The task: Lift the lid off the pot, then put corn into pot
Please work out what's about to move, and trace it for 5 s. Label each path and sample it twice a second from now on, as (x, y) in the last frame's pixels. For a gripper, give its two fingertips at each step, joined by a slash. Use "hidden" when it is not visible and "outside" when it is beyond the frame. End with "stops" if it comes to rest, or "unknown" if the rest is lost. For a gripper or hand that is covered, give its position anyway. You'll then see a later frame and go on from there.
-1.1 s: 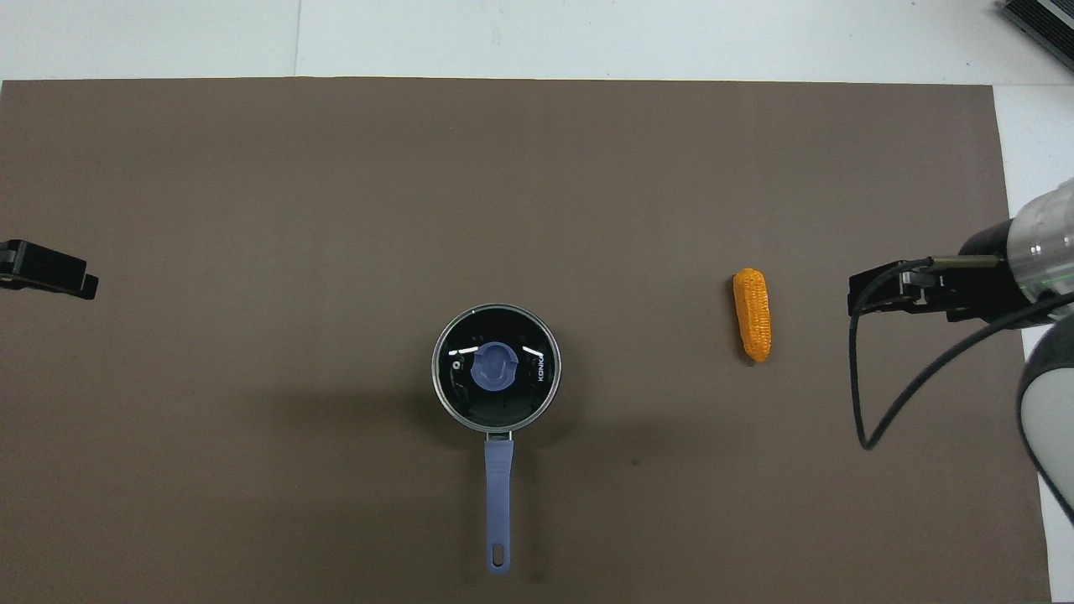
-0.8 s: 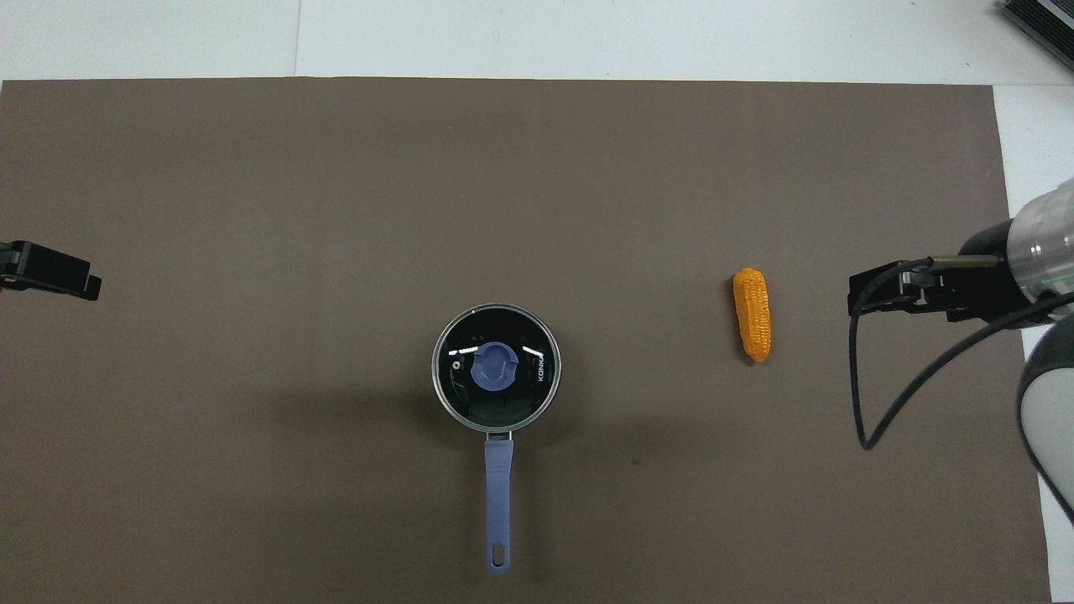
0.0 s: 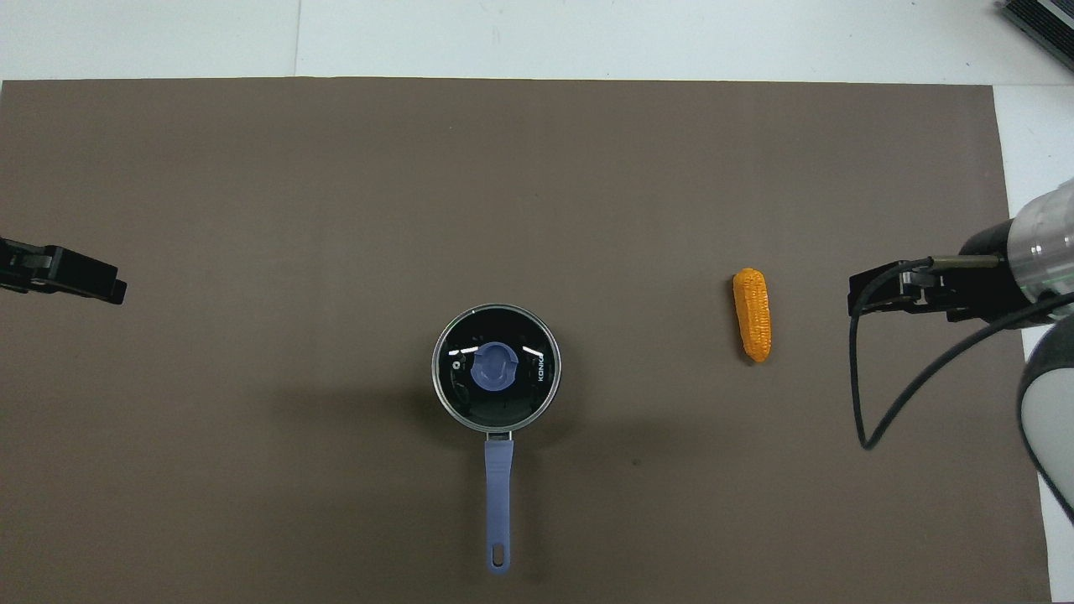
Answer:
glass lid with blue knob: (495, 366) (495, 366) (495, 366) (495, 366) (495, 366) (495, 366) (496, 365) (498, 364) (475, 350) (399, 312) (289, 281)
orange corn cob: (752, 314) (752, 314) (752, 314) (752, 314) (752, 314) (752, 314) (751, 313) (747, 313) (731, 312) (688, 311) (601, 342)
robot's left gripper: (113, 291)/(23, 282) (207, 295)/(125, 277) (303, 298)/(230, 278) (425, 311)/(355, 300) (520, 346)/(452, 340) (525, 357)/(460, 353) (521, 358)/(463, 354) (516, 362)/(480, 361) (493, 336)/(454, 336) (413, 297)/(373, 295) (292, 268)/(253, 260)
robot's right gripper: (948, 309)/(855, 304) (949, 306)/(857, 303) (952, 289)/(859, 288) (902, 249)/(819, 248) (826, 256)/(759, 255) (796, 279)/(736, 279) (779, 293)/(724, 295) (753, 297)/(730, 297) (755, 289)/(732, 290) (702, 285)/(677, 285) (607, 321)/(580, 321)

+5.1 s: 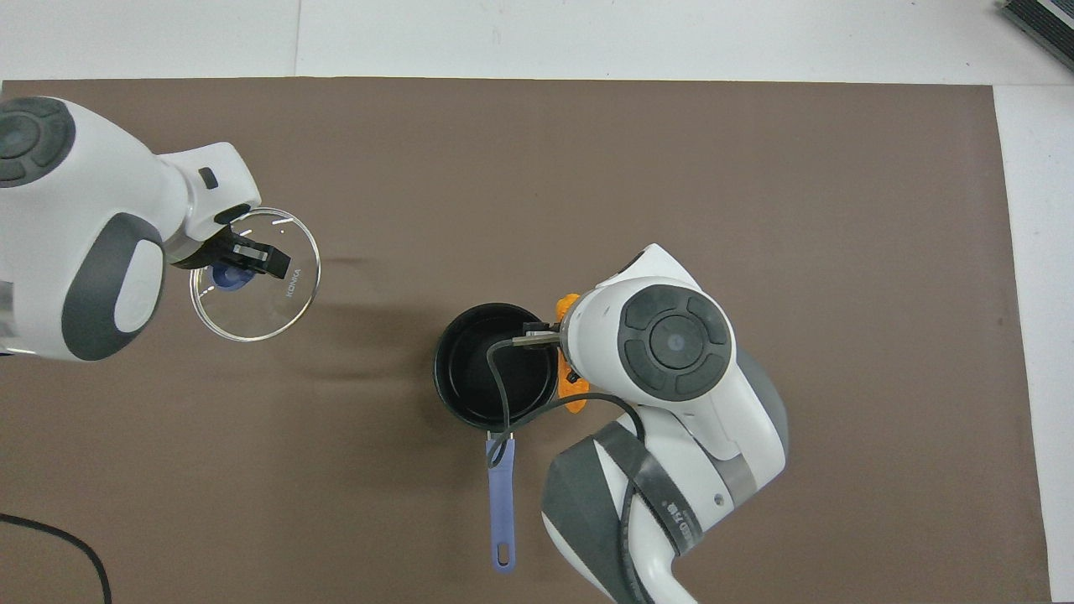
glass lid with blue knob: (255, 273) (192, 277) (209, 306) (217, 316) stops
orange corn cob: (572, 354) (531, 369) (506, 371) (499, 366) (497, 362) (505, 362) (515, 363) stops
robot's left gripper: (261, 264)/(223, 254) (196, 268)/(161, 256) (215, 297)/(182, 285) (225, 314)/(184, 298) (225, 292)/(163, 279) (196, 254)/(125, 251) (126, 248)/(39, 248) (91, 257)/outside stops
robot's right gripper: (585, 332)/(558, 332) (545, 349)/(517, 350) (519, 348)/(493, 350) (506, 340)/(480, 342) (507, 339)/(483, 341) (517, 338)/(474, 341) (517, 329)/(459, 330) (629, 295)/(560, 283) (872, 290)/(790, 271) (1005, 302)/(908, 283) (1039, 290)/(939, 269)

